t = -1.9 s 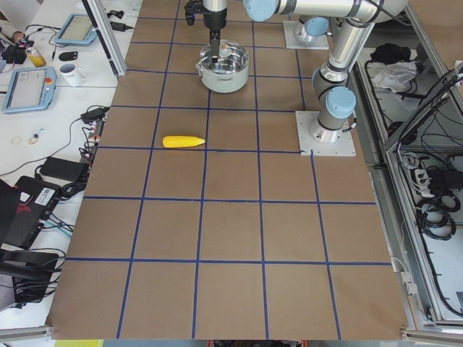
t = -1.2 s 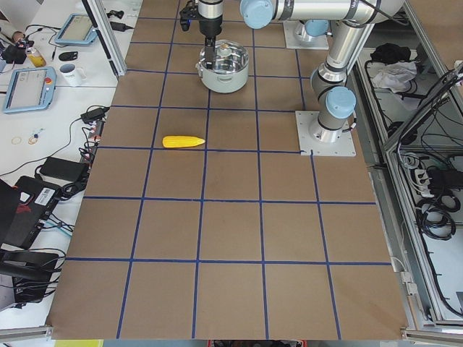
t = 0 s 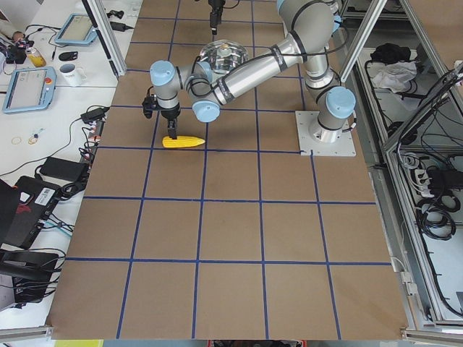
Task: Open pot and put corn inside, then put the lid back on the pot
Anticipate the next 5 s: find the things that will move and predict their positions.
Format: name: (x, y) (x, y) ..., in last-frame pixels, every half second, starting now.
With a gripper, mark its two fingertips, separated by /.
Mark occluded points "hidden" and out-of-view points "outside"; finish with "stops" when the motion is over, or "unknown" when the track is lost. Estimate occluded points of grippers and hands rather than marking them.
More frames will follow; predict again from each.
yellow corn cob: (183, 142) (183, 142) (182, 141) (180, 138) (181, 124) (185, 105) (190, 85) (203, 63) (216, 43) (220, 48) (223, 53)
robot's left gripper: (175, 138)/(175, 121) (176, 149)/(176, 133) (178, 149)/(177, 138) (175, 145)/(175, 137) (174, 133)/(174, 127) (177, 112)/(177, 106) (183, 87)/(183, 81) (195, 59)/(196, 53) (210, 47)/(210, 42) (219, 55)/(219, 50) (222, 60)/(222, 55)
robot's right gripper: (215, 34)/(219, 24) (220, 46)/(223, 35) (224, 52)/(227, 41) (224, 54)/(226, 43) (224, 54)/(226, 47) (223, 51)/(225, 45) (223, 36)/(225, 30) (226, 11)/(227, 5) outside outside outside

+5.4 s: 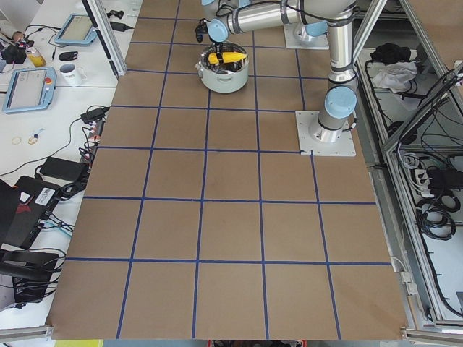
yellow corn cob: (226, 57) (225, 62) (223, 66) stops
robot's left gripper: (221, 63)/(221, 58) (221, 64)/(221, 56) (224, 63)/(224, 51) (223, 52)/(224, 39) (205, 49)/(206, 35) (196, 61)/(196, 46) (198, 56)/(198, 41) (200, 52)/(200, 36) (202, 46)/(203, 31) stops
robot's right gripper: outside outside outside outside outside (221, 24)/(222, 18) (221, 41)/(222, 35) (221, 46)/(222, 40) (222, 50)/(223, 43) stops

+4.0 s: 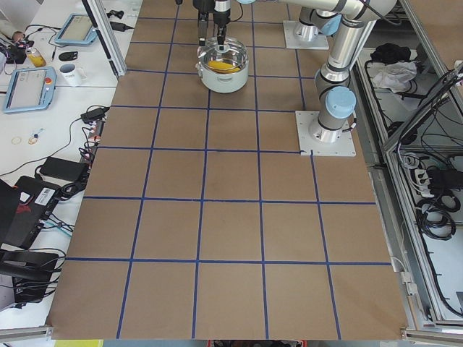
robot's right gripper: (222, 50)/(223, 43) (223, 52)/(224, 46) (223, 53)/(224, 47) (223, 53)/(224, 47) (223, 53)/(224, 46) (223, 53)/(224, 47) (224, 53)/(225, 47) (224, 53)/(226, 47) (224, 53)/(226, 47) (224, 53)/(225, 45) (223, 44)/(223, 33)

